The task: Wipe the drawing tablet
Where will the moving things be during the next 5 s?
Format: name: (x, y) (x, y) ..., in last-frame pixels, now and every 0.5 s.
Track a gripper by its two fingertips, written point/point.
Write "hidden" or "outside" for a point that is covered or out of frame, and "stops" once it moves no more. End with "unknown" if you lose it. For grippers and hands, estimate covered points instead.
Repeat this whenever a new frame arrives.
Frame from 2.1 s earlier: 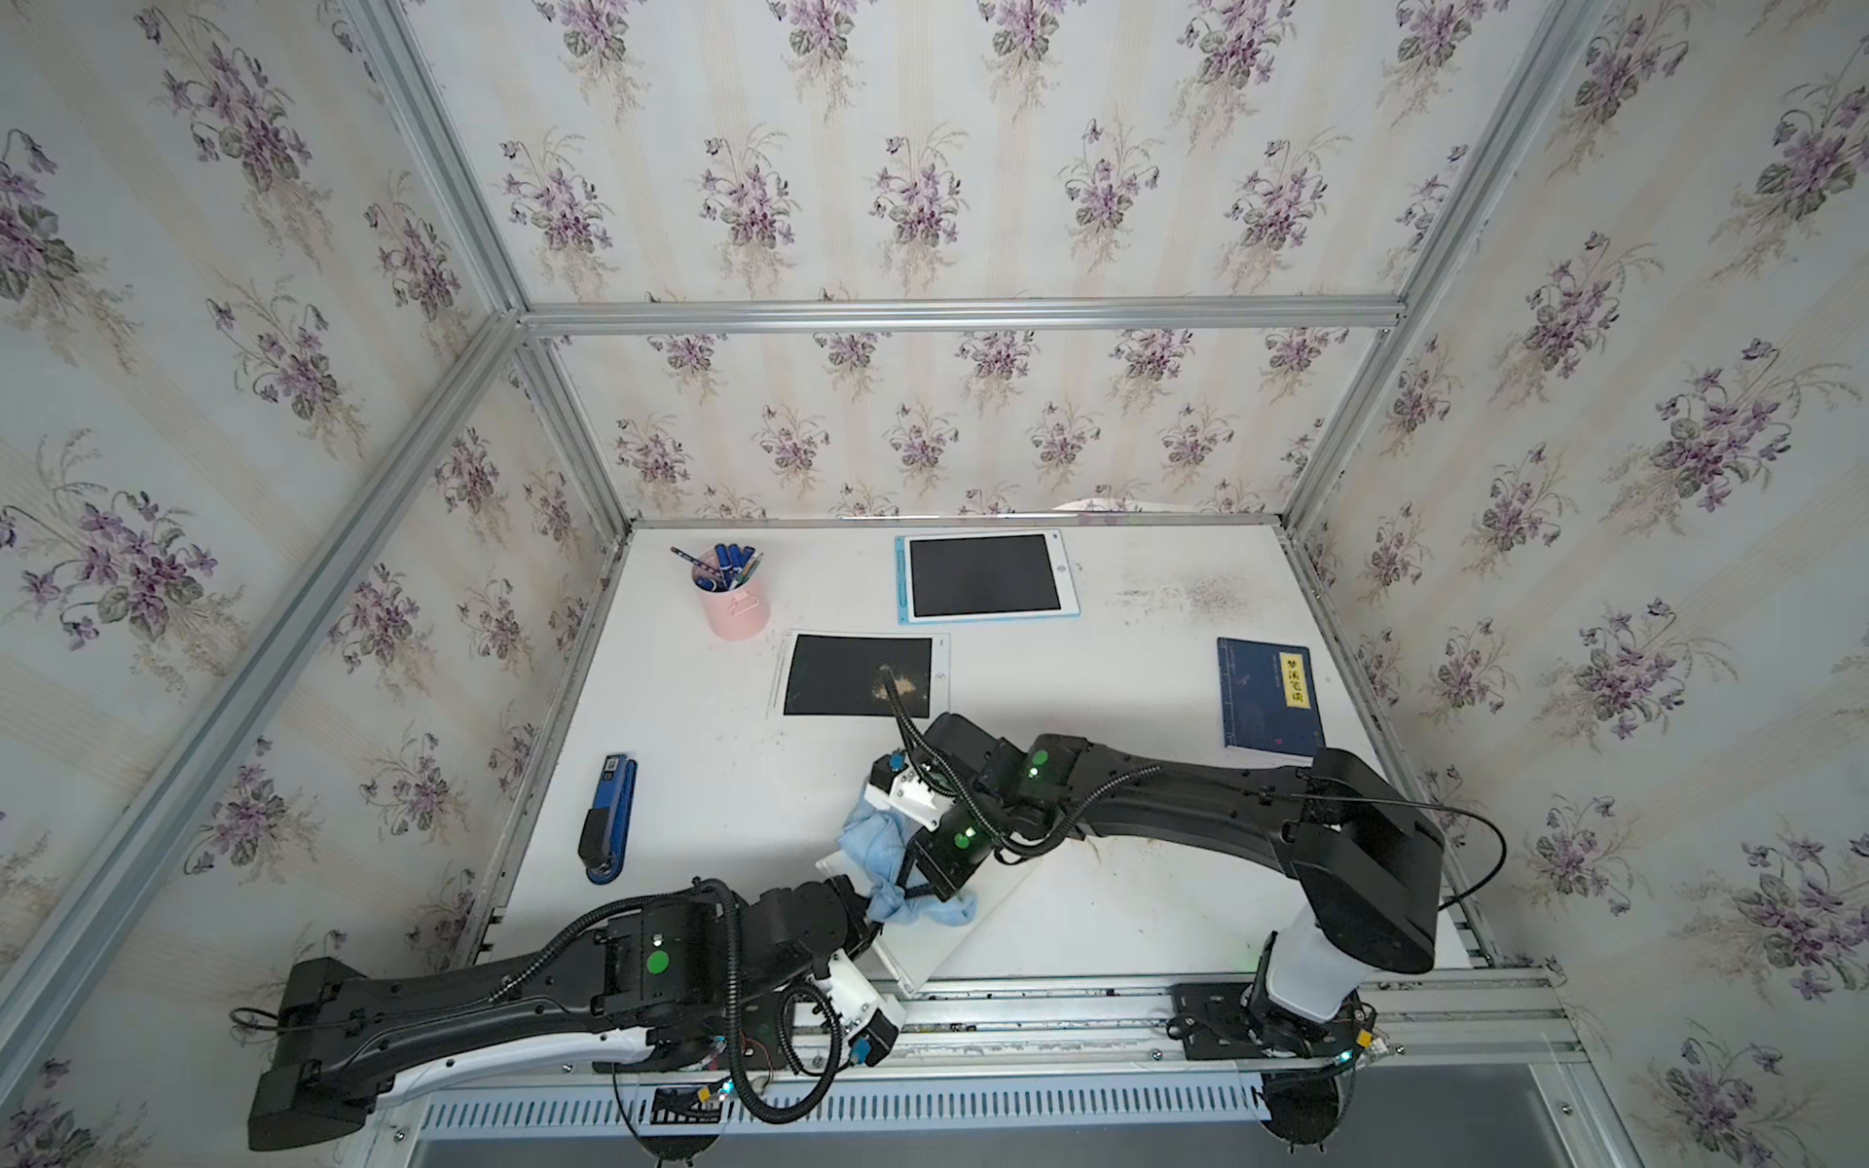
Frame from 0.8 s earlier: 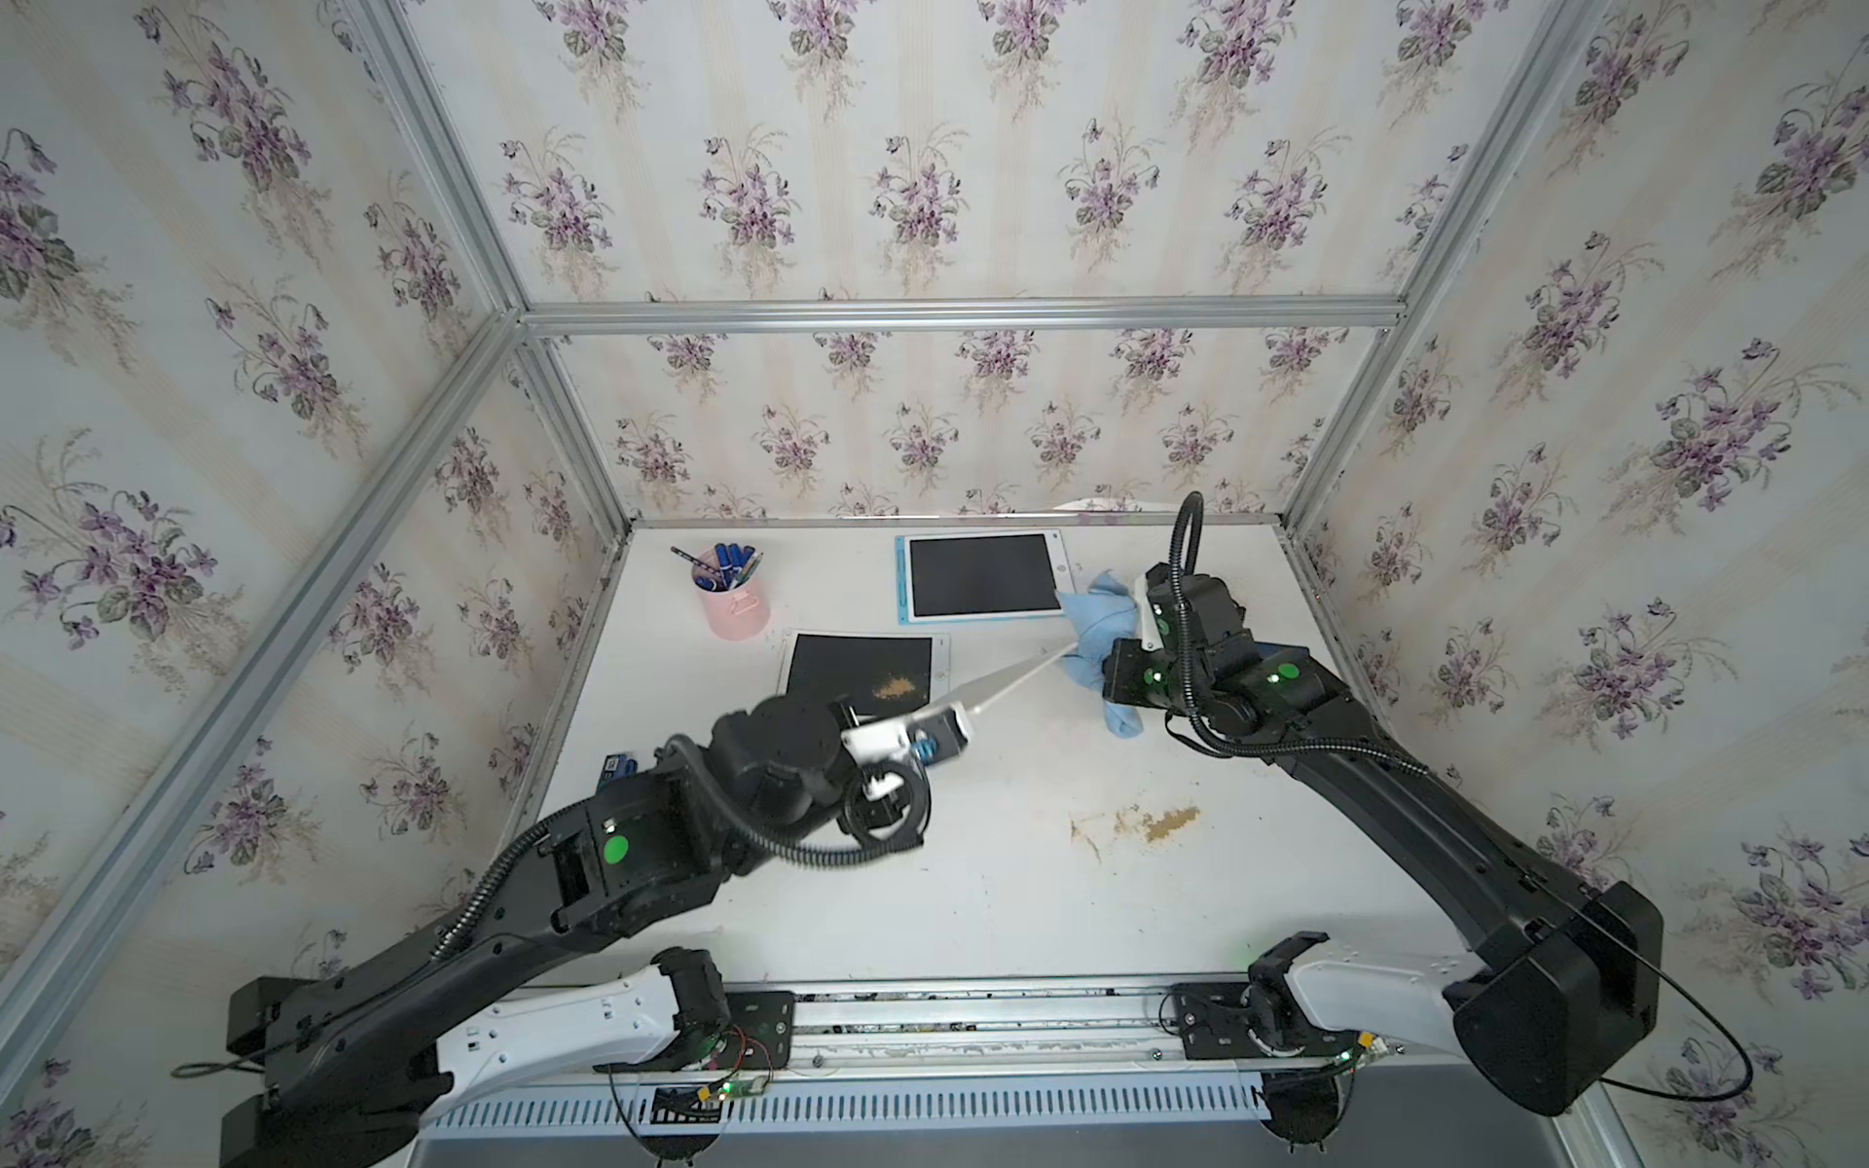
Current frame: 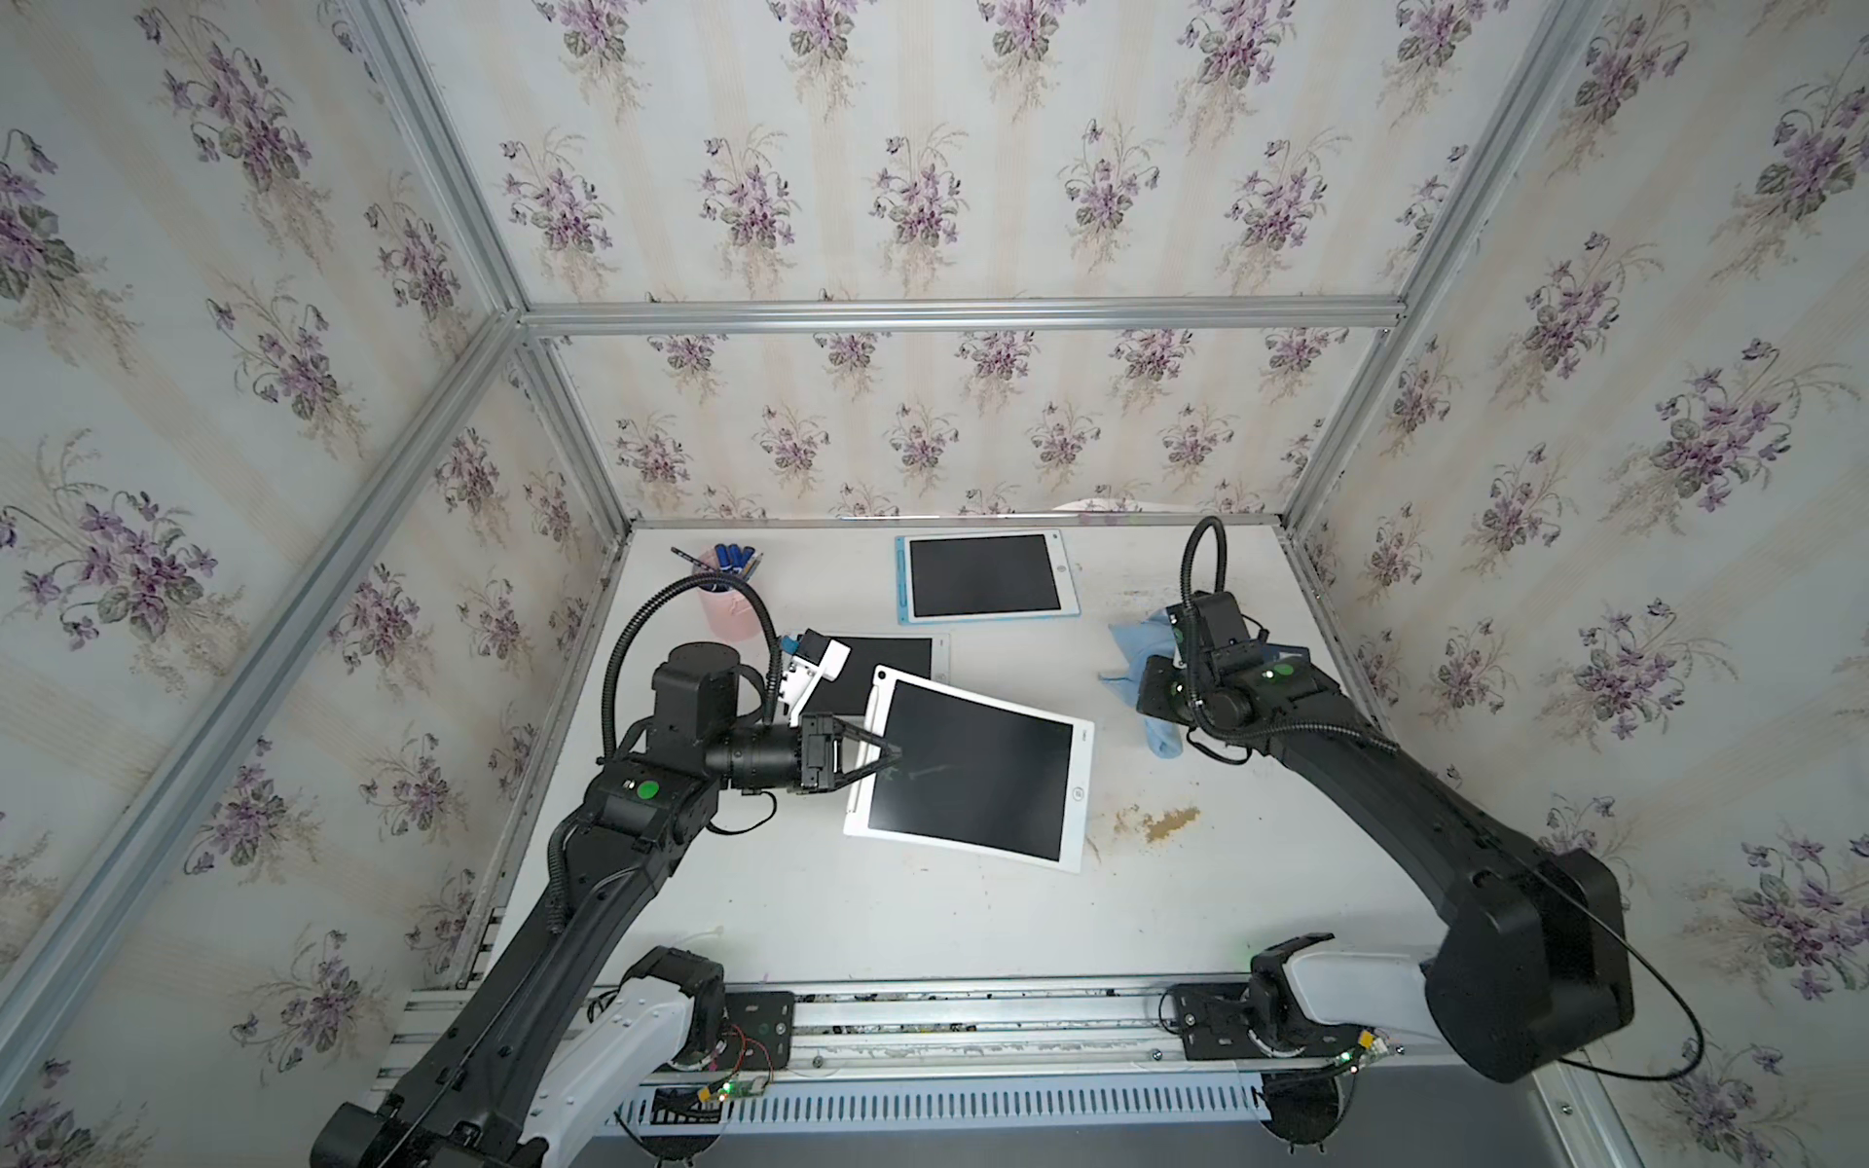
white-framed drawing tablet: (970, 768) (964, 762) (934, 730) (931, 718) (927, 706) (927, 705) (928, 706) (929, 707) (929, 707) (926, 707) (958, 693)
robot's left gripper: (899, 751)/(900, 751) (891, 750)/(892, 750) (865, 726)/(866, 726) (857, 707)/(858, 707) (848, 703)/(849, 703) (849, 702)/(849, 702) (849, 704)/(849, 704) (849, 705)/(849, 705) (849, 705)/(849, 705) (848, 704)/(849, 704) (823, 693)/(848, 693)
robot's right gripper: (1156, 689)/(1159, 690) (1177, 649)/(1188, 654) (1143, 620)/(1181, 634) (1049, 694)/(1050, 694) (1054, 702)/(1050, 701) (1049, 703)/(1045, 702) (1056, 689)/(1054, 687) (1040, 700)/(1038, 699) (1037, 704)/(1037, 704) (1037, 707)/(1037, 707) (1087, 604)/(1087, 604)

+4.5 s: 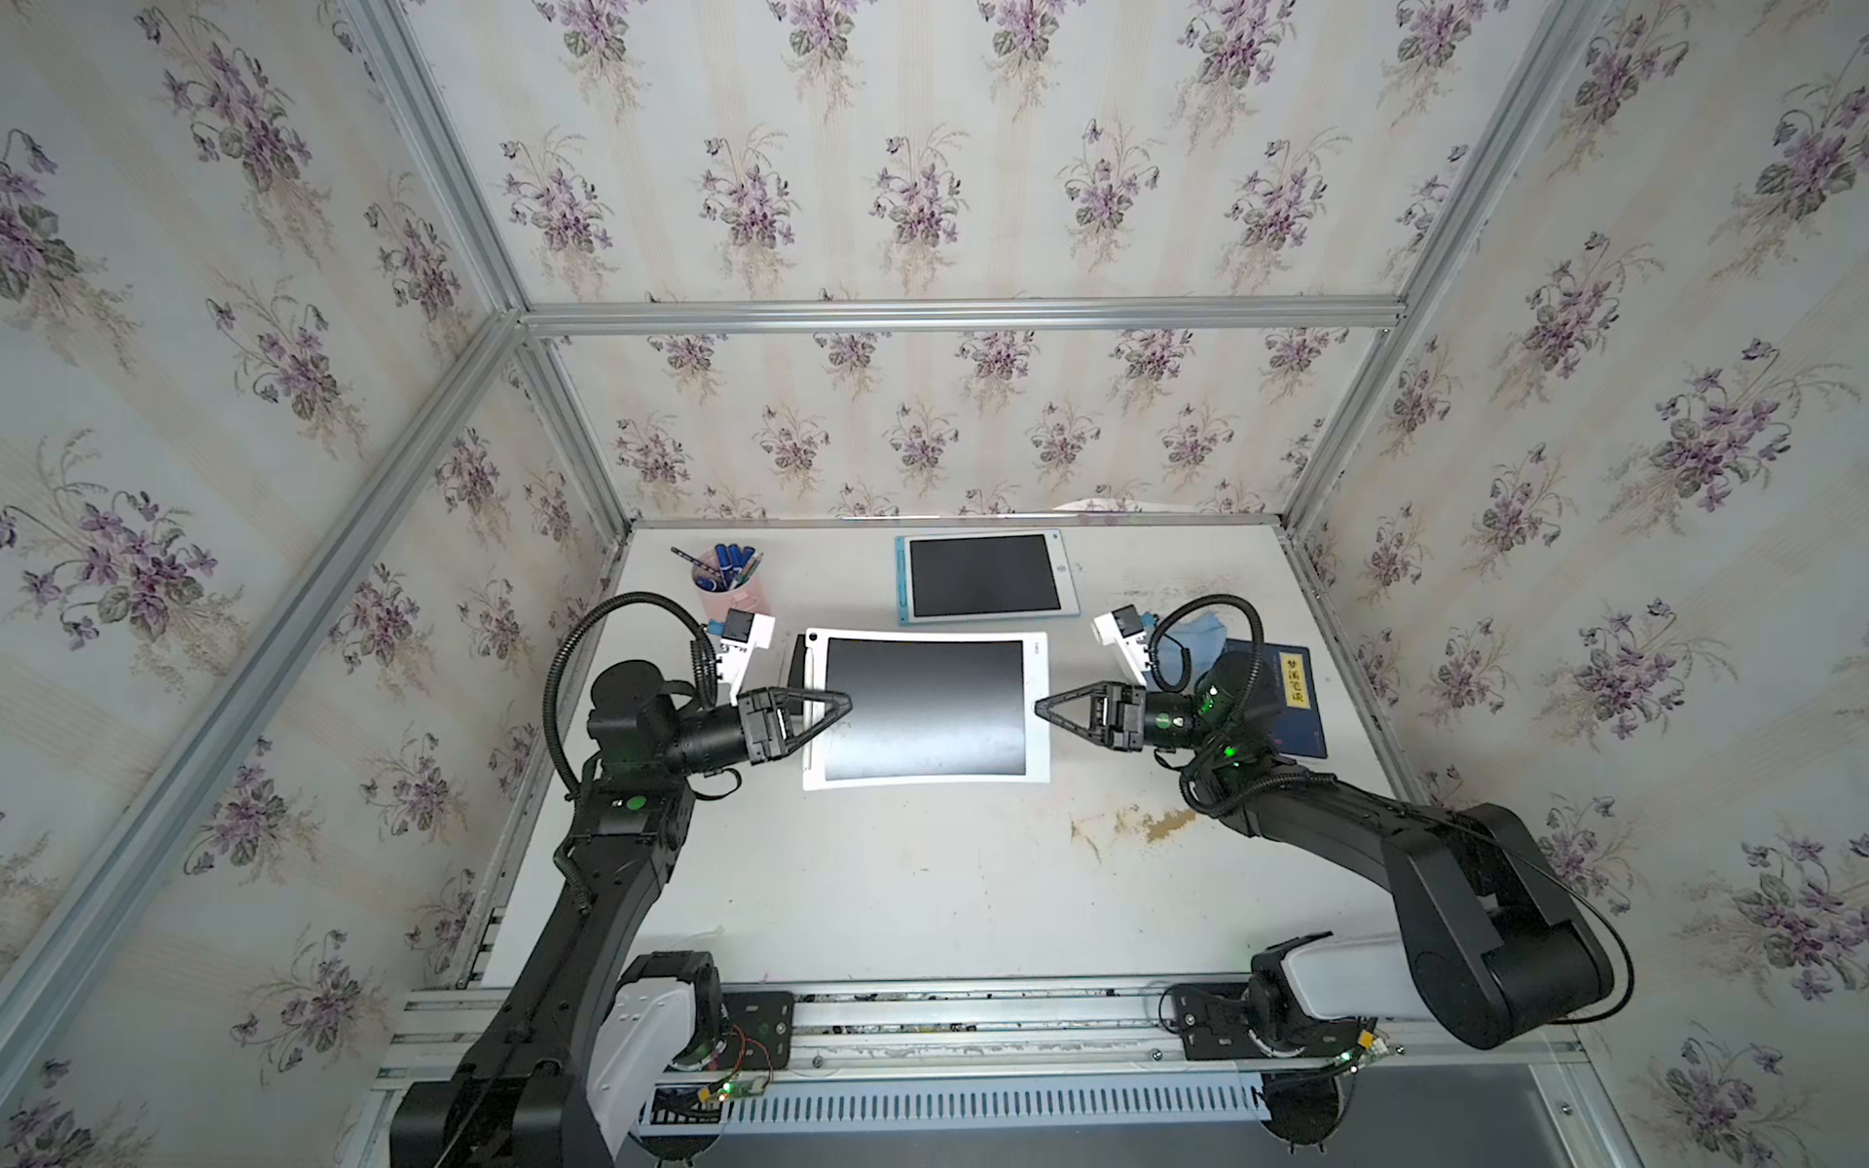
white-framed drawing tablet: (926, 707) (958, 693) (990, 679) (1022, 666) stops
robot's left gripper: (848, 704)/(849, 704) (823, 693)/(848, 693) (800, 695)/(840, 684) (801, 693)/(841, 678) (800, 697)/(841, 684) (800, 707)/(839, 680) (752, 655)/(810, 625) (752, 678)/(812, 653) stops
robot's right gripper: (1037, 707)/(1037, 707) (1087, 604)/(1087, 604) (1122, 614)/(1123, 615) (1105, 655)/(1105, 655) (1102, 651)/(1112, 660) (1083, 608)/(1110, 619) (917, 675)/(942, 678) (898, 694)/(926, 698) stops

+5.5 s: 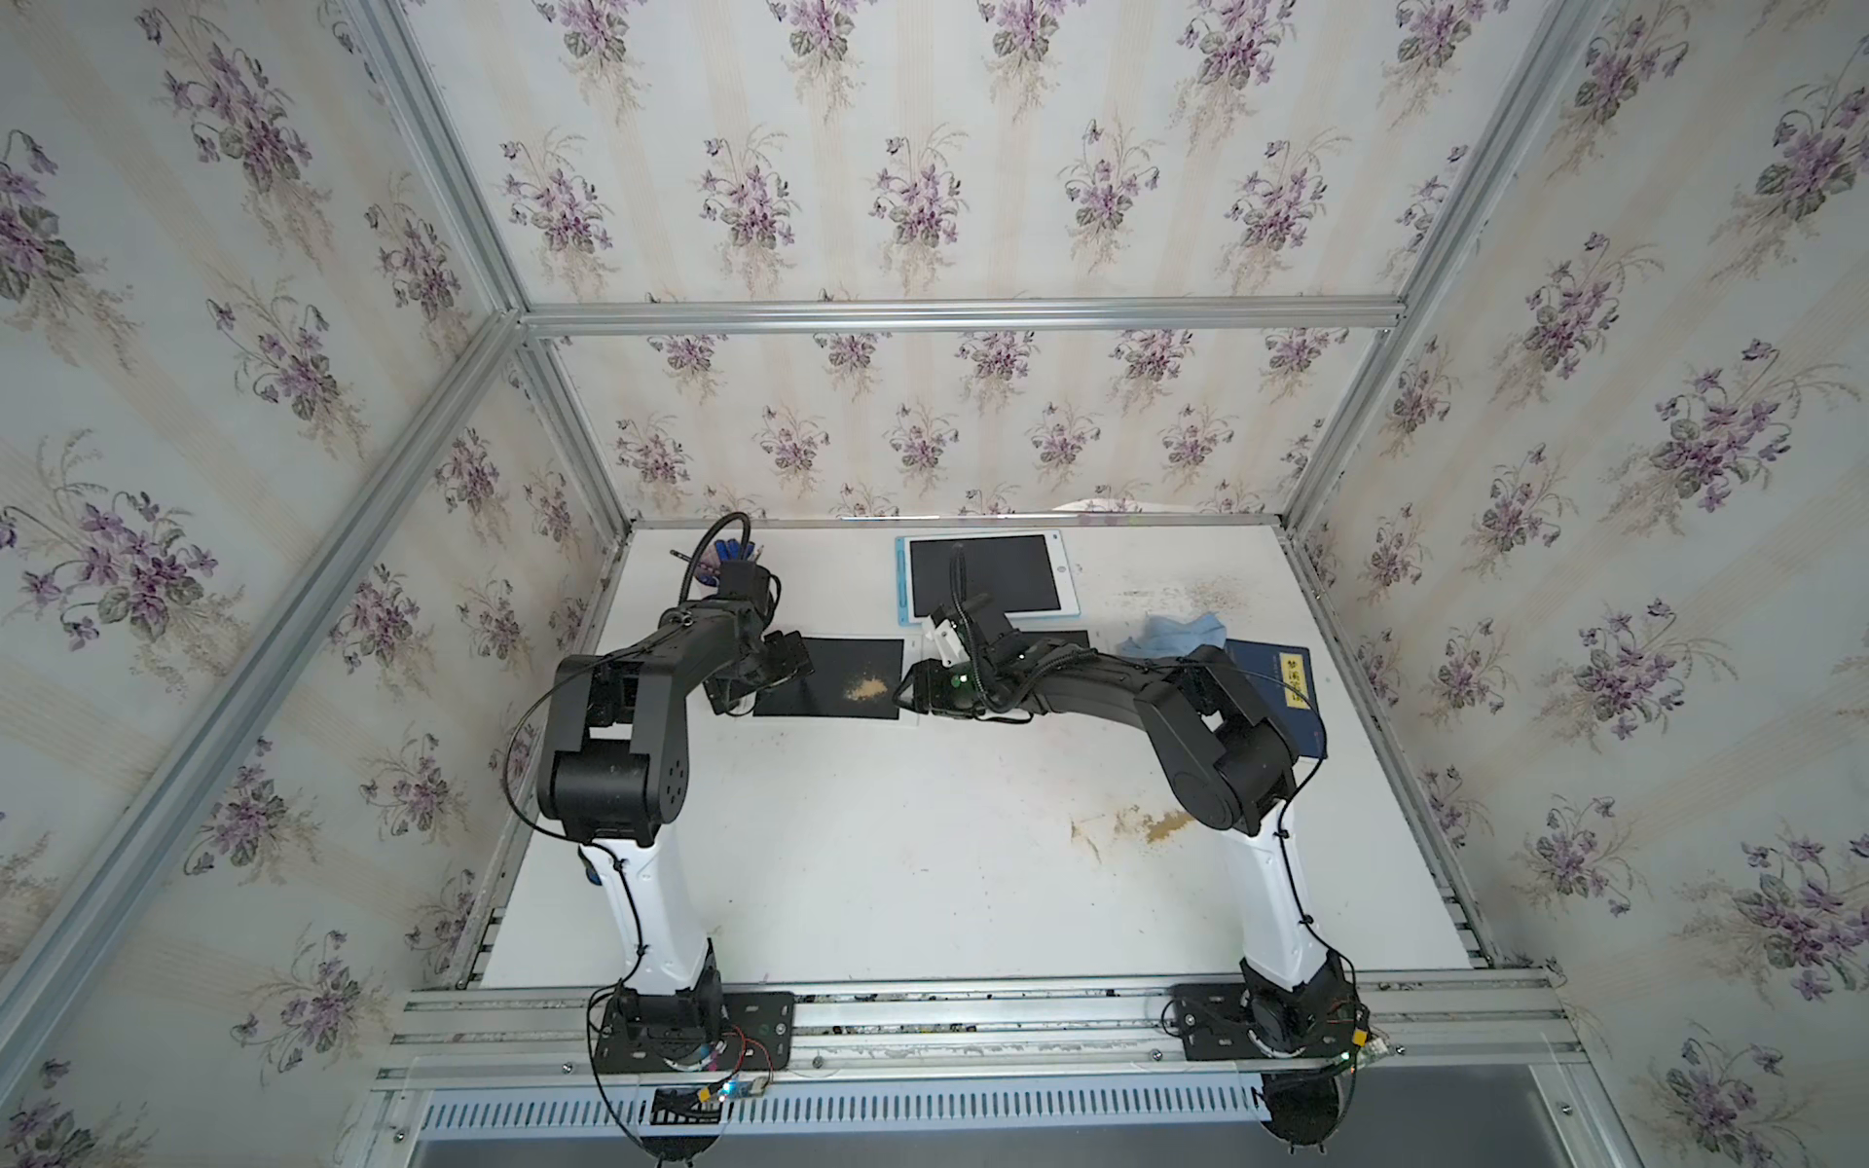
white-framed drawing tablet: (832, 677) (826, 695) (835, 748) (884, 813) (936, 808) stops
robot's left gripper: (741, 701)/(802, 674) (737, 732)/(802, 706) (745, 802)/(815, 777) (774, 865)/(849, 849) (832, 845)/(906, 834) (827, 792)/(902, 793) (848, 751)/(918, 751) (868, 747)/(933, 745) (870, 750)/(934, 749) (870, 755)/(933, 753) (863, 766)/(927, 766)
robot's right gripper: (892, 703)/(918, 707) (886, 709)/(913, 710) (895, 759)/(924, 757) (940, 847)/(972, 843) (999, 837)/(1037, 838) (1133, 633)/(1172, 650) (1136, 613)/(1168, 624) (1123, 641)/(1156, 647) (1132, 669)/(1169, 677) (1137, 676)/(1167, 688) (1139, 692)/(1163, 704)

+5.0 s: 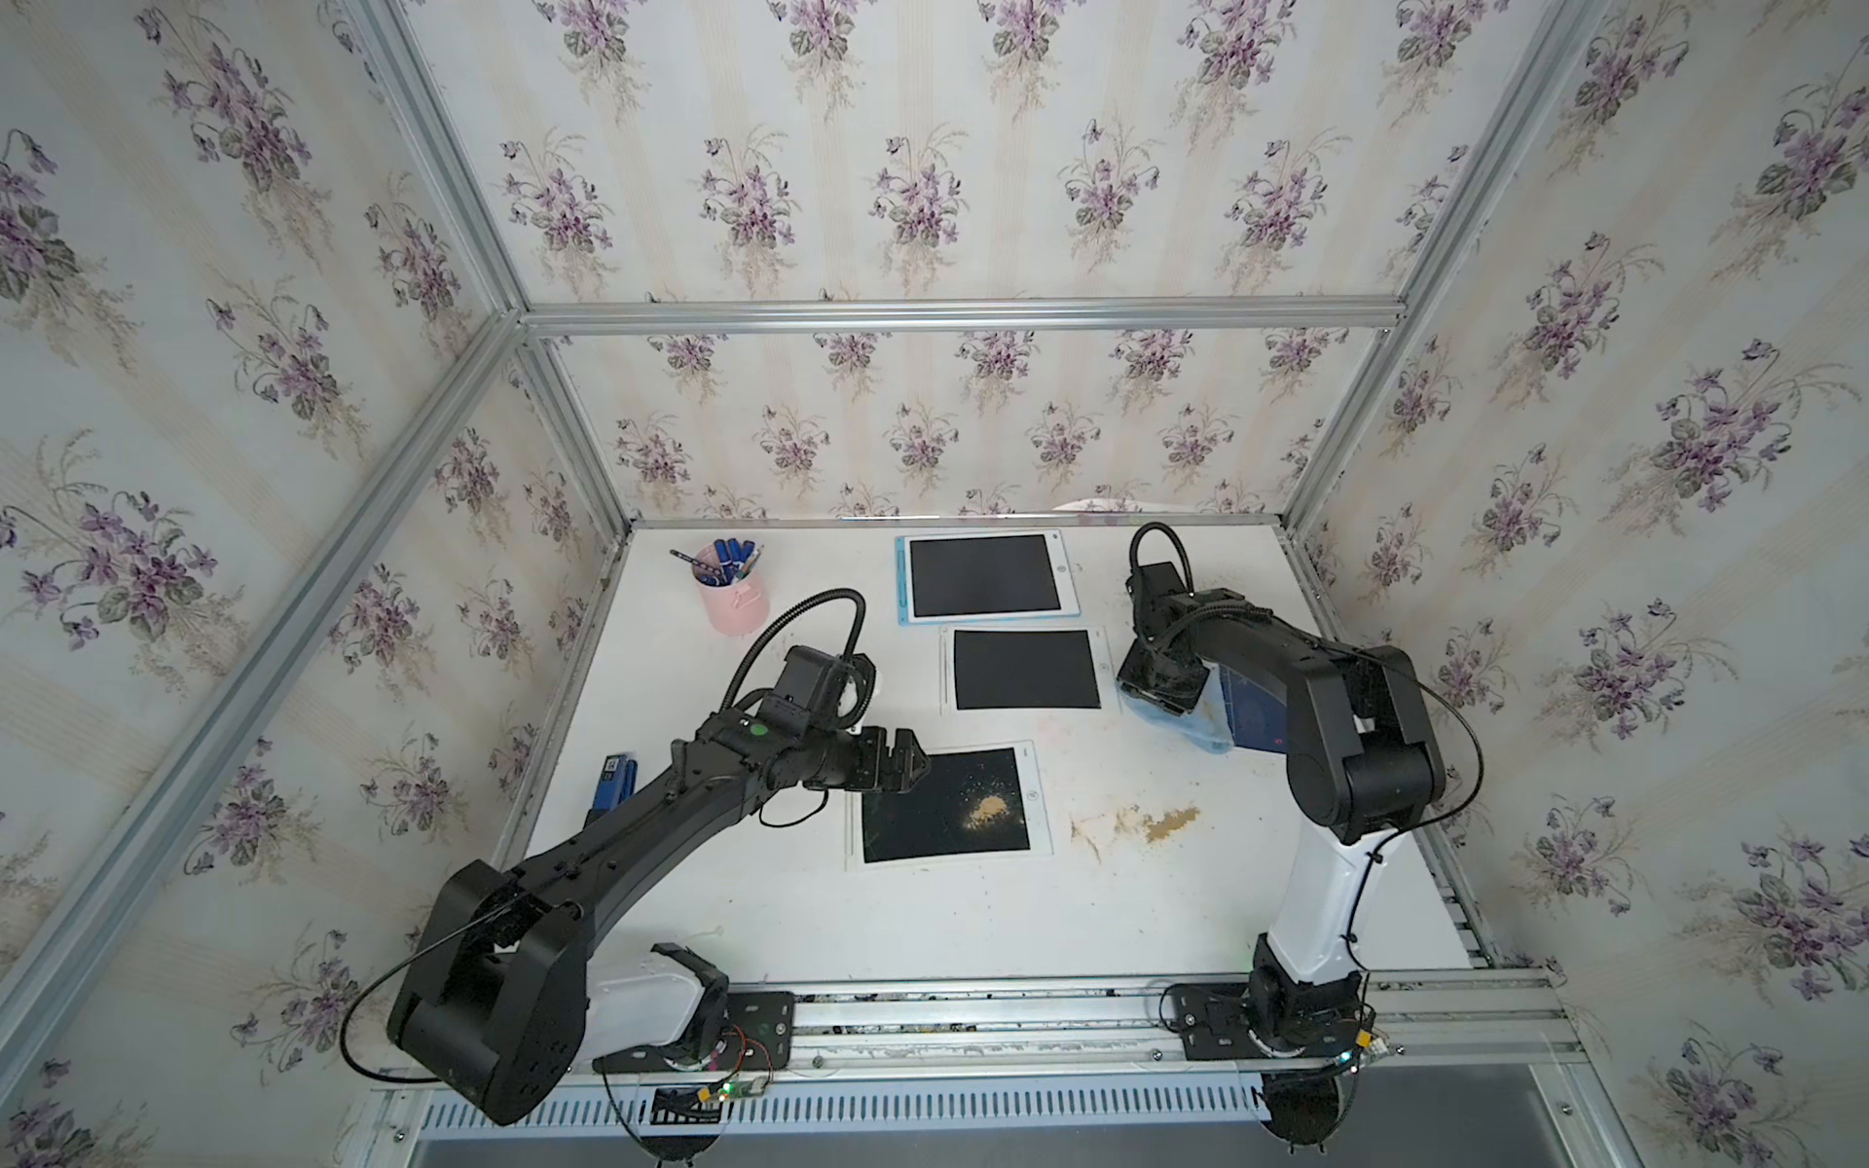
light blue cloth: (1180, 695) (1183, 677) (1195, 603) (1240, 585) (1247, 622) (1254, 658) (1264, 680) (1274, 685) (1283, 698) stops
robot's right gripper: (1139, 692)/(1163, 704) (1178, 647)/(1178, 648) (1257, 539)/(1258, 540) (1251, 510)/(1252, 511) (1323, 522)/(1324, 523) (1248, 585)/(1249, 585) (1233, 624)/(1233, 624) (1300, 666)/(1344, 719) (1235, 637)/(1282, 671) (1250, 680)/(1297, 714) (1250, 689)/(1292, 718)

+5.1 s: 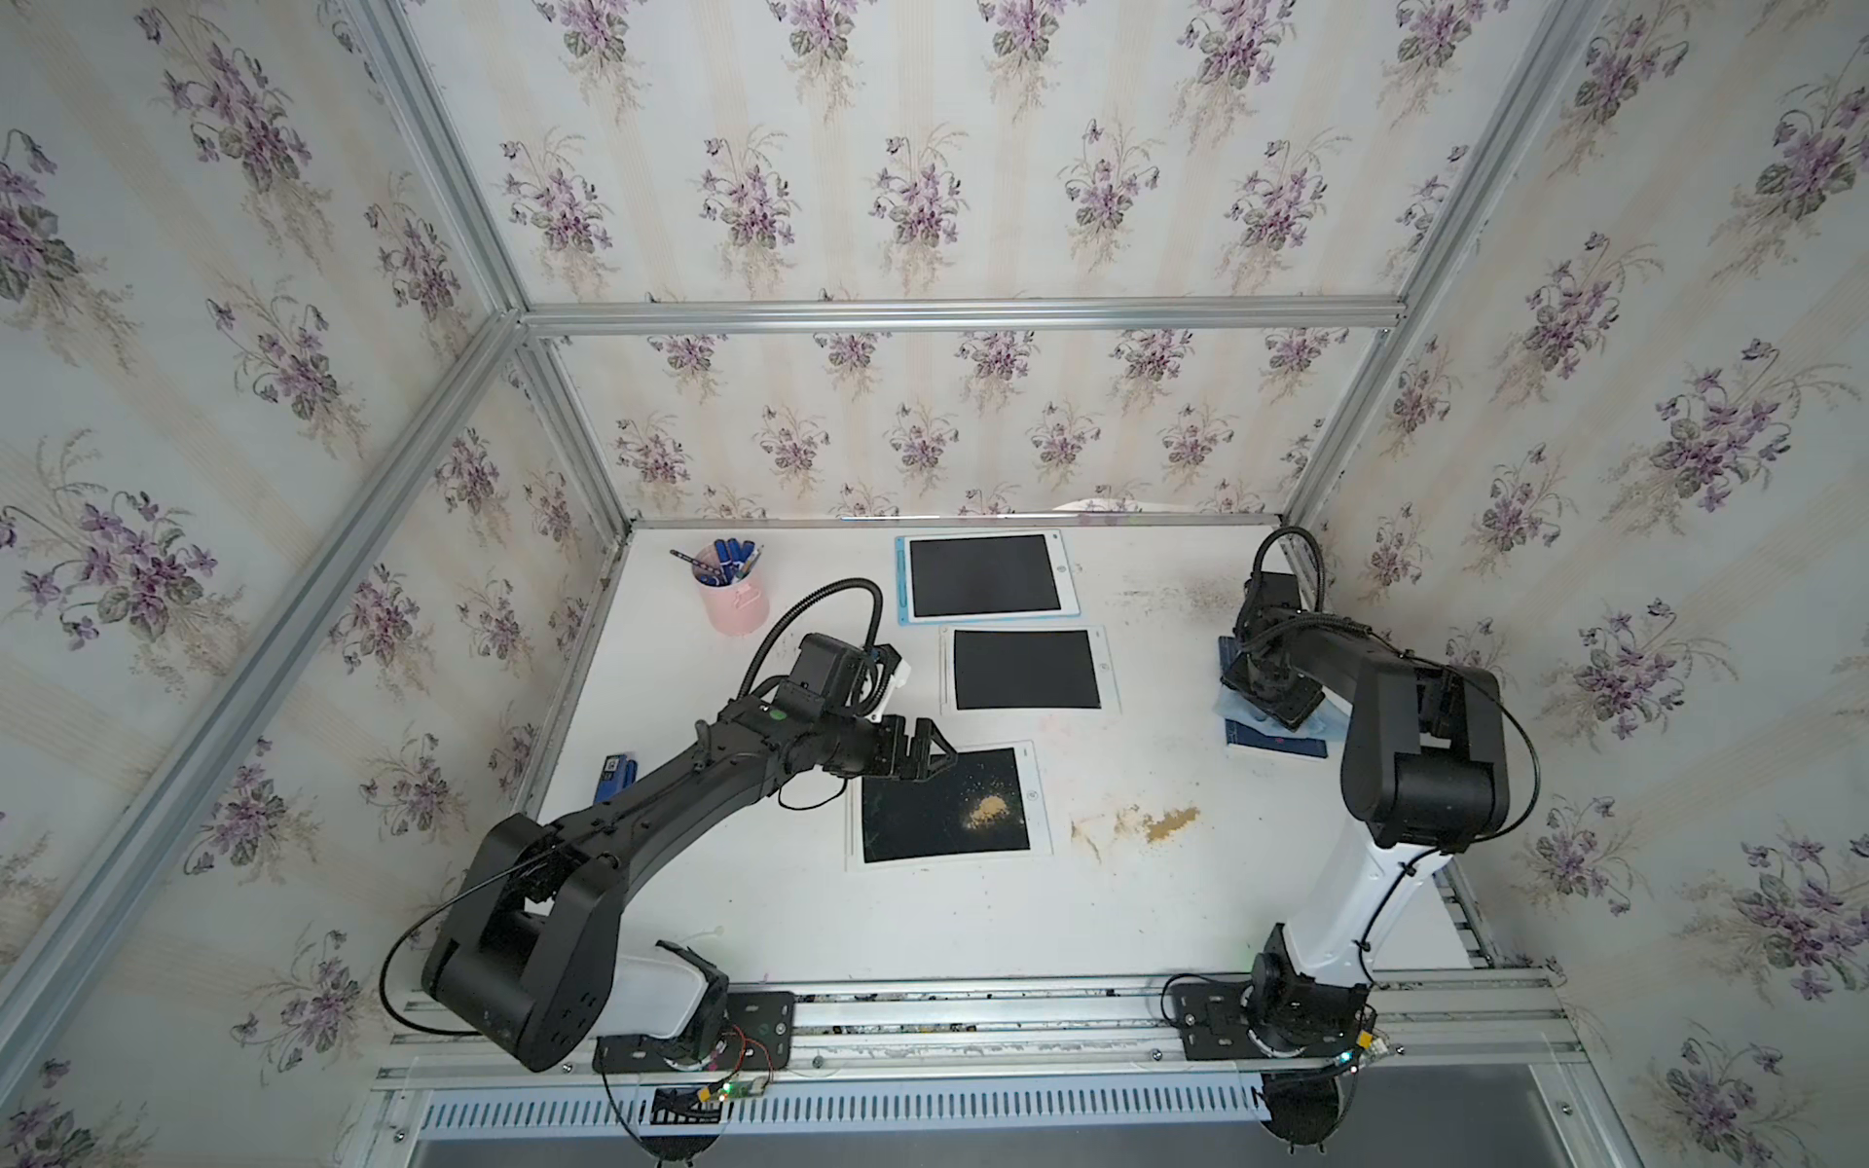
light blue cloth: (1285, 701) (1279, 689) (1242, 663) (1204, 637) (1137, 623) (988, 654) (969, 710) (943, 753) (924, 778) (920, 796) (923, 804)
robot's left gripper: (898, 758)/(954, 758) (902, 745)/(958, 744) (887, 733)/(943, 730) (856, 736)/(905, 713) (825, 737)/(875, 713) (832, 759)/(883, 743) (852, 799)/(866, 799) (830, 819)/(873, 820) stops
robot's right gripper: (1249, 689)/(1291, 718) (1247, 697)/(1271, 713) (1259, 696)/(1262, 698) (1271, 639)/(1274, 641) (1123, 641)/(1125, 642) (1012, 677)/(1013, 678) (986, 746)/(988, 745) (947, 772)/(950, 772) (926, 799)/(928, 799) (920, 832)/(922, 832) (926, 831)/(928, 831)

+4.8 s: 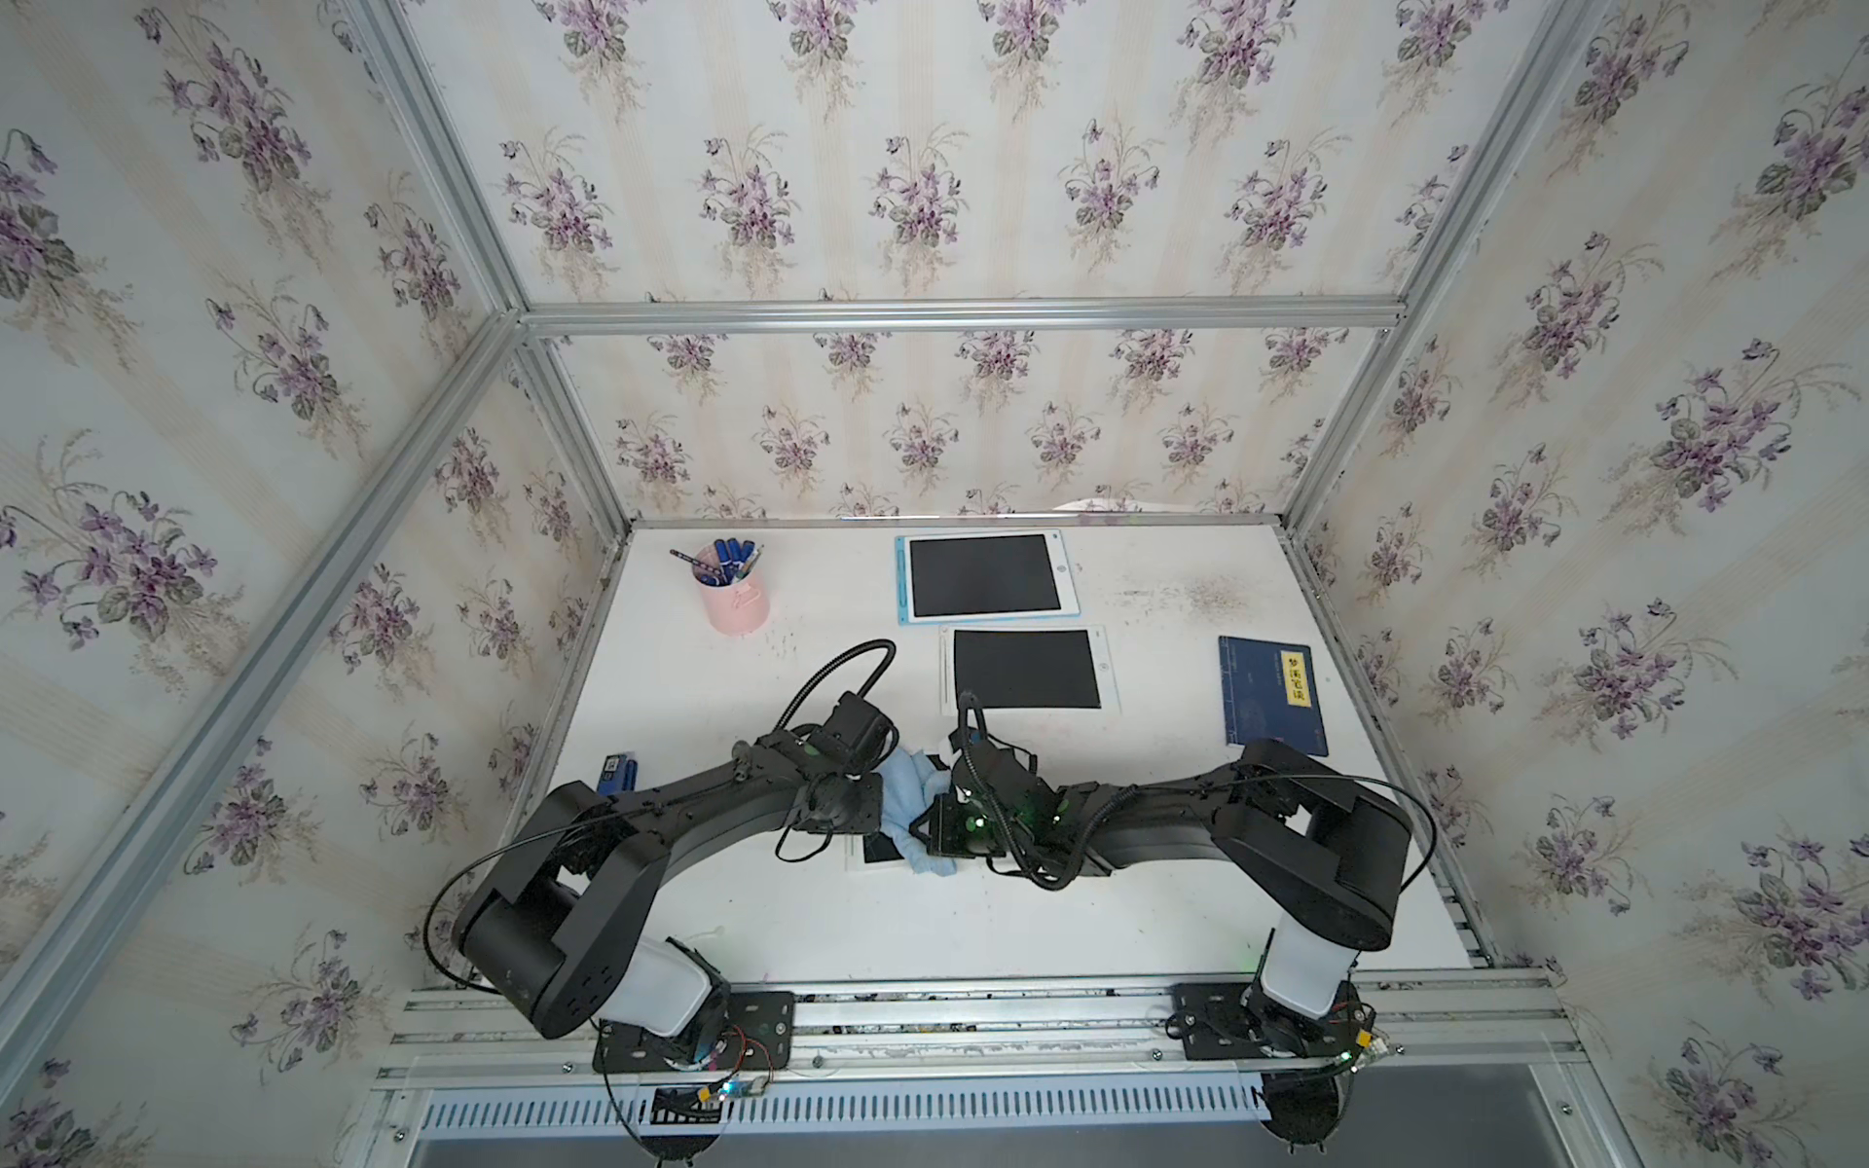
light blue cloth: (920, 806) (925, 802) (926, 799) (948, 796) (989, 789) (1042, 774) (1114, 746) (1186, 718) (1214, 685) (1220, 678) (1211, 714)
robot's left gripper: (840, 820)/(867, 821) (845, 822)/(864, 822) (849, 816)/(866, 814) (857, 810)/(874, 809) (858, 809)/(876, 808) (863, 809)/(879, 808) (849, 822)/(869, 821) (819, 805)/(859, 800) (846, 801)/(889, 792) stops
robot's right gripper: (917, 832)/(920, 832) (930, 831)/(933, 832) (929, 832)/(932, 832) (965, 831)/(968, 832) (1007, 829)/(1010, 830) (1072, 814)/(1075, 815) (1153, 772)/(1156, 774) (1184, 745)/(1188, 746) (1220, 716)/(1224, 718) (1239, 703)/(1242, 704) (1226, 734)/(1229, 736)

